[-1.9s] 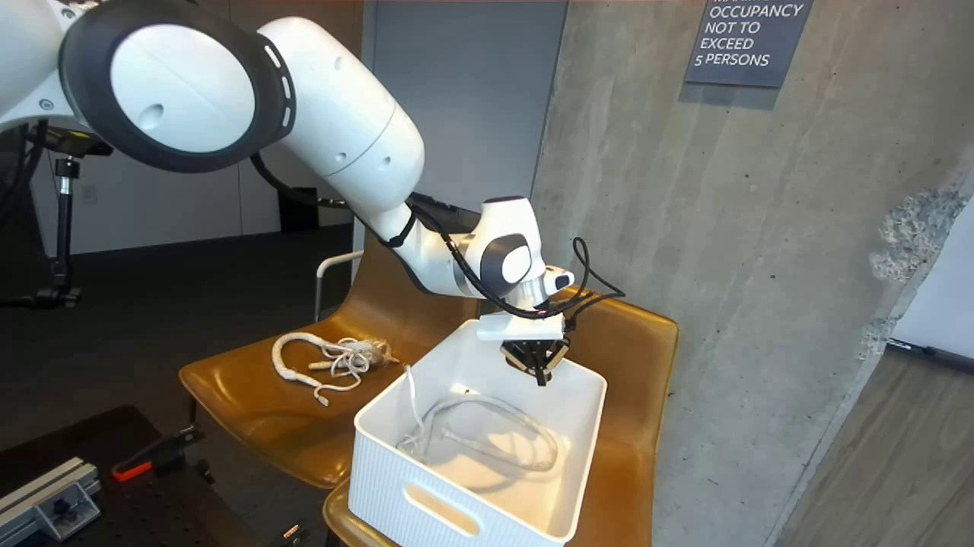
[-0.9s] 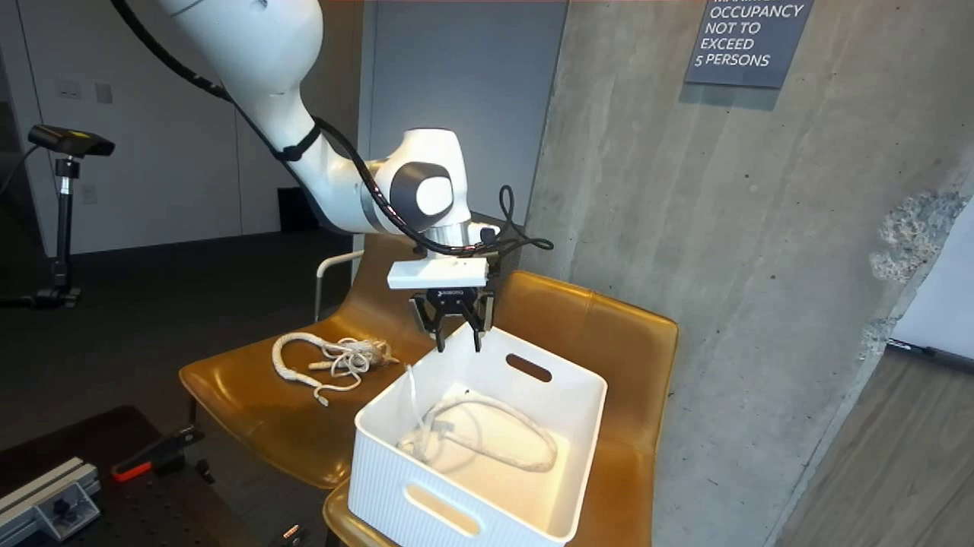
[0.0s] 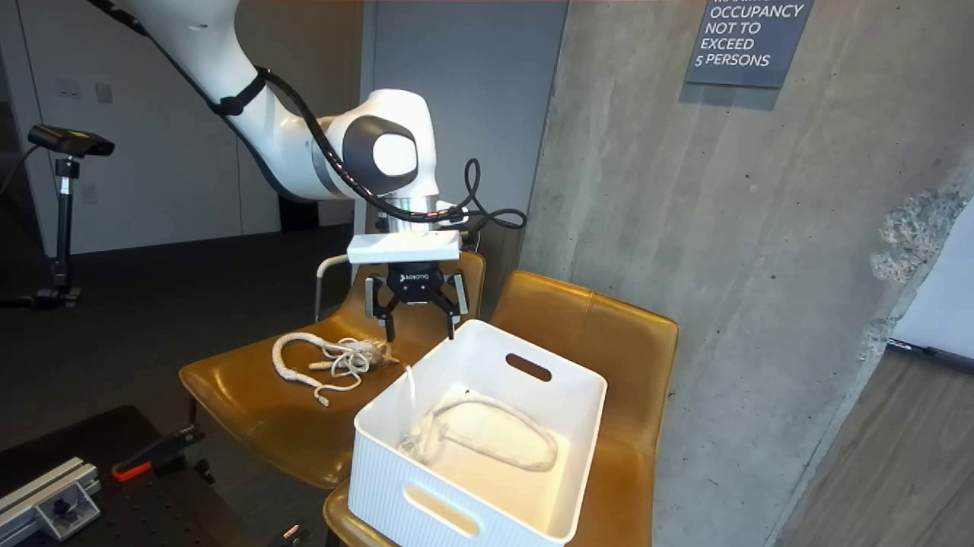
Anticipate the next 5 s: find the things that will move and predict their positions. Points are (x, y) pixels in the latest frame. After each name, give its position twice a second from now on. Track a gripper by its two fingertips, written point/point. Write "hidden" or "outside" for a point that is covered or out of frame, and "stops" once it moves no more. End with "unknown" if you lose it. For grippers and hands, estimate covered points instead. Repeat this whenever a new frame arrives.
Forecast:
white plastic bin: (478, 438) (478, 438) (483, 436) (488, 435) (486, 437) (485, 438) (492, 438) stops
short thin white rope: (416, 416) (416, 416) (417, 418) (418, 419) (419, 419) (419, 419) (424, 420) (428, 422) (437, 400) (419, 313) (351, 256)
gripper: (451, 336)/(396, 339) (433, 372)/(384, 373) (419, 378)/(400, 378) (417, 382)/(411, 382) (433, 377)/(402, 377) (448, 369)/(401, 371) (438, 376)/(415, 377) (426, 378)/(424, 378) (436, 359)/(434, 359) (406, 251)/(404, 252) (332, 186)/(330, 186)

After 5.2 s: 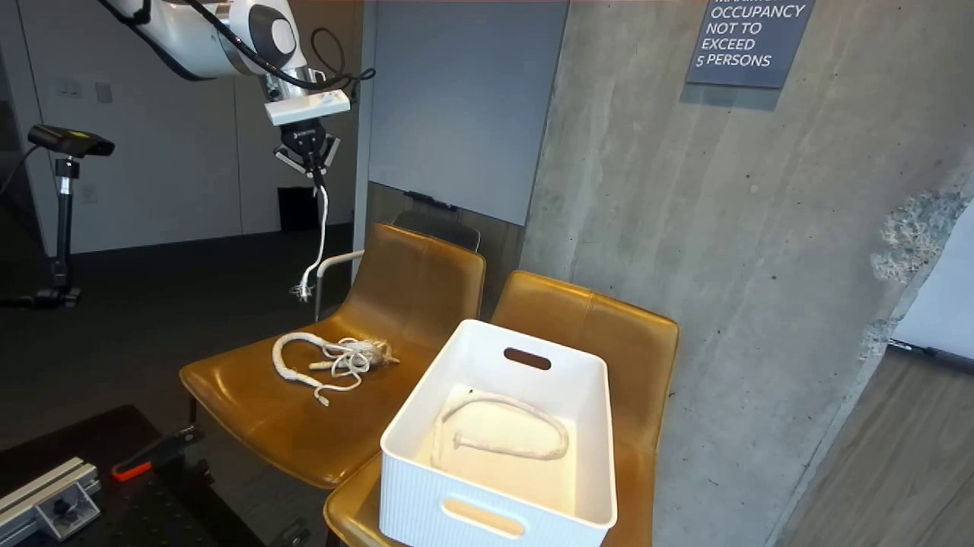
short thin white rope: (317, 243) (347, 281) (348, 325) (347, 343) stops
gripper: (324, 185)/(323, 185) (346, 218)/(344, 218) (347, 249)/(336, 252) (371, 246)/(336, 255) (430, 248)/(389, 262) (483, 264)/(453, 286) (527, 297)/(512, 327) (525, 293)/(509, 322) (518, 344)/(507, 375) (540, 403)/(537, 442) (541, 427)/(541, 467)

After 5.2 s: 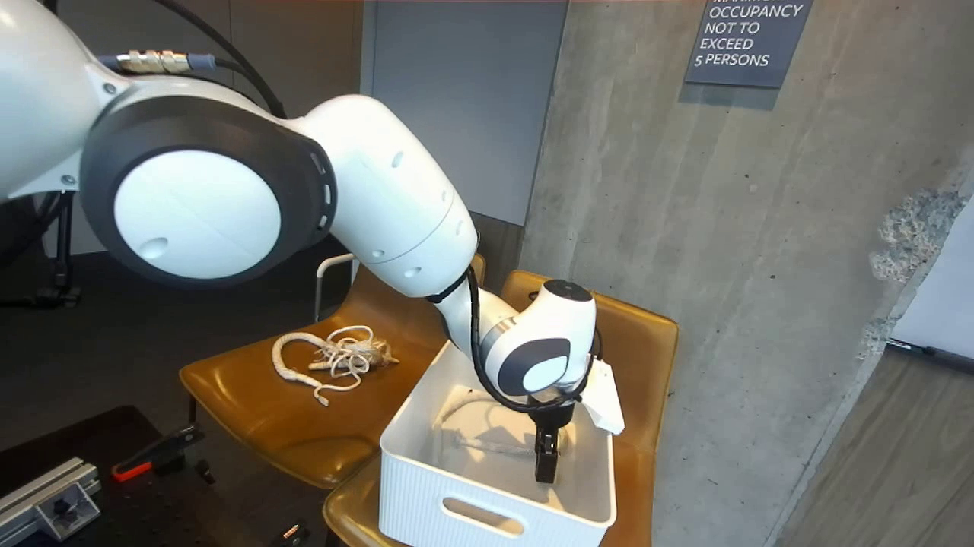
long thick white rope: (501, 430) (501, 430) (501, 430) (506, 406) (513, 378) (486, 344) (430, 305) (375, 269) (338, 263) (347, 294) (365, 336)
gripper: (541, 447)/(541, 479) (543, 452)/(543, 461) (541, 437)/(541, 443) (561, 406)/(562, 410) (572, 335)/(572, 339) (500, 264)/(499, 267) (406, 227)/(404, 230) (305, 199)/(303, 202) (303, 204)/(300, 207) (321, 245)/(318, 248) (345, 290)/(340, 295)

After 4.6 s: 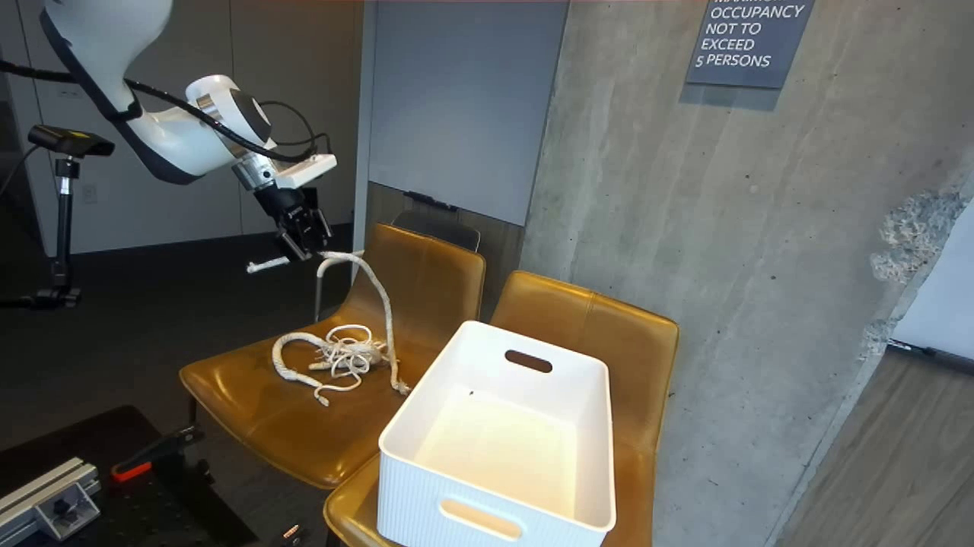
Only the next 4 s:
long thick white rope: (350, 299) (369, 345) stops
gripper: (327, 258)/(324, 261) (348, 292)/(341, 299) (367, 284)/(348, 302) (392, 291)/(370, 310) (441, 275)/(426, 295) (477, 333)/(471, 362) (501, 365)/(495, 403) stops

